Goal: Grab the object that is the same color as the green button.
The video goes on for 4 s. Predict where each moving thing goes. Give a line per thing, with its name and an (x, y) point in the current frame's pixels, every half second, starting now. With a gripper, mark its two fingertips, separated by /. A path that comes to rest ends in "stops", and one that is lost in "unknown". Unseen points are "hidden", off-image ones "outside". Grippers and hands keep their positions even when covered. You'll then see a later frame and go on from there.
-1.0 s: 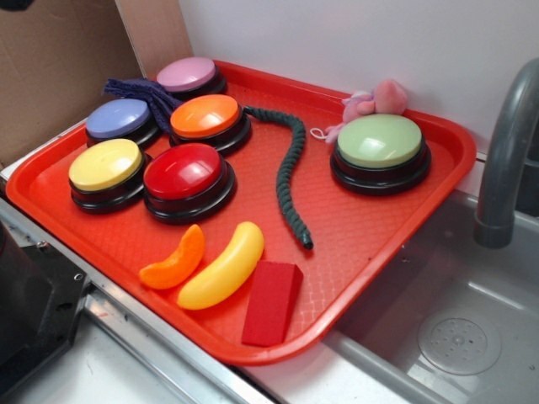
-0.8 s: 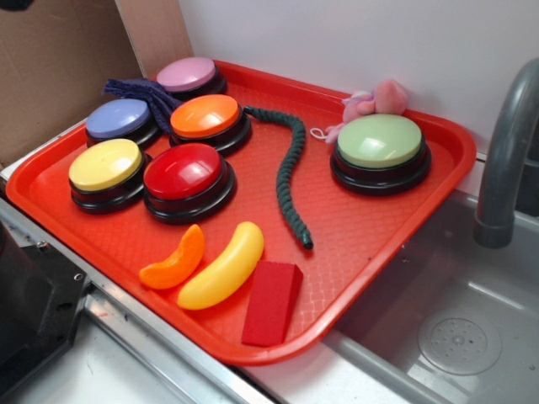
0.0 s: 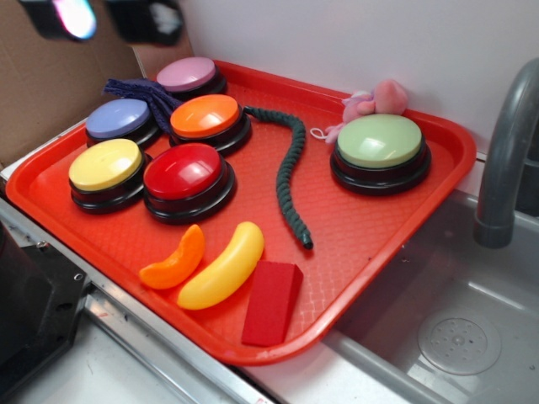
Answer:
dark green rope: (289, 162) (289, 162) (289, 162) (290, 162) (295, 163) (299, 163) (302, 134) (309, 76) (307, 40)
robot's right gripper: (85, 37)/(153, 36) (207, 121)/(286, 114) (253, 185)/(327, 182) (271, 214)/(340, 212) (289, 220)/(330, 217) (295, 222)/(319, 222) (288, 178)/(309, 180) (267, 46)/(288, 48) outside

